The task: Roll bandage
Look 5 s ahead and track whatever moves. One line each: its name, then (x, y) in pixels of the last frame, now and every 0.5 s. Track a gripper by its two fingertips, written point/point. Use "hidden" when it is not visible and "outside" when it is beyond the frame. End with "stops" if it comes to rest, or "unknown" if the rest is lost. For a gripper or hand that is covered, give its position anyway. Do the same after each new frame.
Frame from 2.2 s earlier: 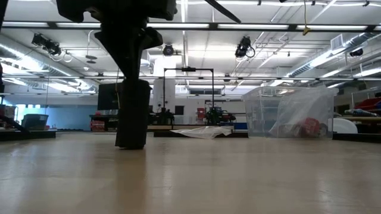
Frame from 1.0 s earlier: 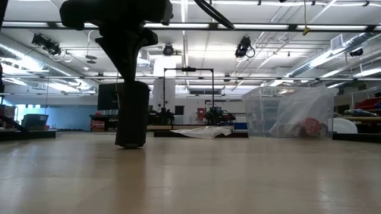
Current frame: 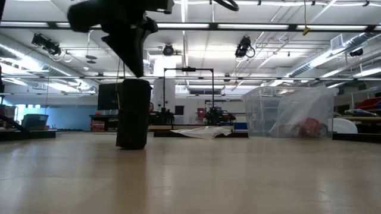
clear plastic zip bag: (203, 132) (203, 132) (203, 132) (203, 132) (204, 124) (204, 92) hidden hidden hidden hidden hidden
robot's left gripper: (141, 76)/(141, 76) (194, 44)/(194, 44) (187, 26)/(187, 25) (179, 29)/(179, 29) (183, 16)/(183, 16) outside outside outside outside outside outside
robot's right gripper: outside (236, 52)/(236, 53) (217, 112)/(219, 107) (208, 130)/(210, 125) (205, 121)/(205, 121) (223, 39)/(223, 39) outside outside outside outside outside

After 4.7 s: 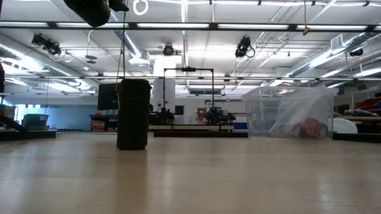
clear plastic zip bag: hidden hidden (238, 2) (230, 16) (222, 30) (217, 26) (208, 25) (208, 26) (209, 28) (224, 41) (226, 47)
robot's left gripper: outside outside outside (185, 13)/(185, 13) (185, 13)/(185, 13) (188, 2)/(188, 2) (188, 0)/(188, 0) (202, 6)/(202, 6) (201, 9)/(201, 9) (197, 22)/(197, 22) (196, 26)/(196, 26)
robot's right gripper: outside outside outside (285, 8)/(281, 16) outside outside outside (216, 1)/(216, 1) (224, 11)/(224, 11) outside/(249, 2) outside

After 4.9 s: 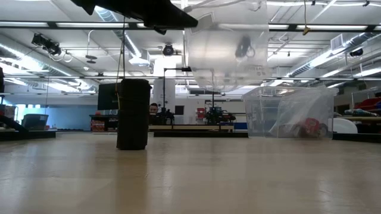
clear plastic zip bag: (227, 44) (221, 58) (215, 62) (211, 62) (194, 61) (201, 60) (216, 68) (228, 73) (233, 71) (225, 81) (215, 80)
robot's left gripper: (197, 25)/(197, 25) (193, 35)/(193, 35) (192, 39)/(192, 39) (192, 35)/(192, 35) (193, 30)/(193, 30) (200, 27)/(200, 27) (198, 32)/(198, 32) (210, 38)/(211, 38) (208, 43)/(208, 43) (202, 59)/(202, 59) (179, 51)/(179, 51)
robot's right gripper: outside (221, 12)/(221, 13) (211, 32)/(211, 32) (201, 38)/(201, 39) (203, 47)/(203, 48) (200, 54)/(200, 54) (208, 35)/(208, 35) (225, 41)/(222, 44) (231, 23)/(229, 27) outside (169, 34)/(167, 37)

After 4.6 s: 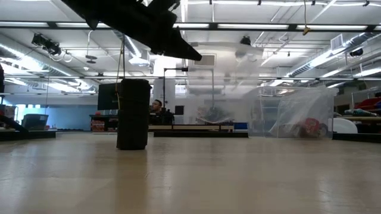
clear plastic zip bag: (223, 83) (213, 79) (204, 74) (199, 68) (190, 64) (183, 61) (189, 59) (205, 64) (215, 76) (211, 77) (201, 84)
robot's left gripper: (200, 58)/(200, 58) (173, 55)/(173, 55) (166, 58)/(166, 57) (167, 48)/(167, 48) (168, 43)/(168, 43) (173, 39)/(173, 39) (186, 39)/(186, 39) (194, 42)/(194, 42) (184, 61)/(184, 61) (183, 59)/(183, 59) (173, 64)/(173, 64)
robot's right gripper: outside (166, 44)/(163, 47) (243, 13)/(238, 19) (237, 12)/(237, 18) (222, 23)/(222, 23) (203, 25)/(203, 25) (192, 29)/(192, 29) (201, 30)/(201, 30) outside (186, 22)/(185, 35) (145, 84)/(157, 94)

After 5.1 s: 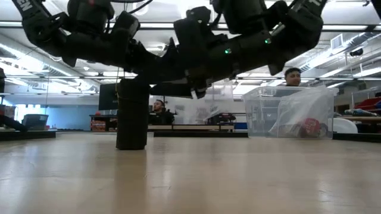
black rolled bandage: (133, 114) (131, 96) (129, 77) (169, 32) (185, 16) (186, 20) (186, 25) (188, 33) (188, 40) (197, 60) (212, 69)
clear plastic zip bag: (198, 86) (198, 86) (197, 85) (194, 85) (193, 85) (194, 86) (191, 87) (184, 91) (180, 92) (187, 89) (197, 85)
robot's left gripper: (171, 65)/(171, 65) (168, 65)/(168, 65) (168, 67)/(168, 67) (168, 70)/(168, 70) (167, 70)/(167, 70) (167, 70)/(167, 70) (167, 70)/(167, 70) (167, 70)/(167, 70) (168, 68)/(168, 67) (168, 64)/(168, 64) (180, 56)/(180, 56)
robot's right gripper: (138, 81)/(150, 92) (127, 86)/(136, 97) (132, 50)/(133, 53) outside (183, 11)/(184, 12) (185, 12)/(186, 12) (184, 9)/(185, 9) (186, 12)/(186, 12) (185, 26)/(185, 26) (193, 49)/(193, 50) (210, 55)/(209, 56)

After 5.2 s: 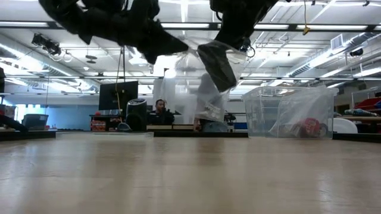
black rolled bandage: (217, 67) (226, 75) (227, 80) (224, 87) (214, 109) (221, 103) (221, 91) (238, 75) (232, 75) (239, 88) (233, 102)
clear plastic zip bag: (202, 81) (214, 87) (221, 89) (219, 90) (209, 101) (219, 94) (220, 80) (228, 58) (225, 57) (231, 72) (229, 84)
robot's left gripper: (187, 47)/(187, 47) (202, 56)/(202, 55) (202, 57)/(202, 57) (203, 52)/(203, 52) (203, 74)/(203, 74) (201, 63)/(201, 63) (196, 47)/(196, 47) (197, 40)/(197, 40) (204, 36)/(204, 36) (203, 50)/(203, 50) (196, 72)/(196, 72)
robot's right gripper: (212, 54)/(212, 56) (224, 55)/(223, 60) (232, 50)/(230, 56) (236, 60)/(235, 60) (227, 75)/(227, 75) (259, 56)/(258, 58) (262, 40)/(258, 49) (249, 34)/(249, 35) (239, 29)/(239, 29) (248, 39)/(248, 39) (262, 72)/(262, 72)

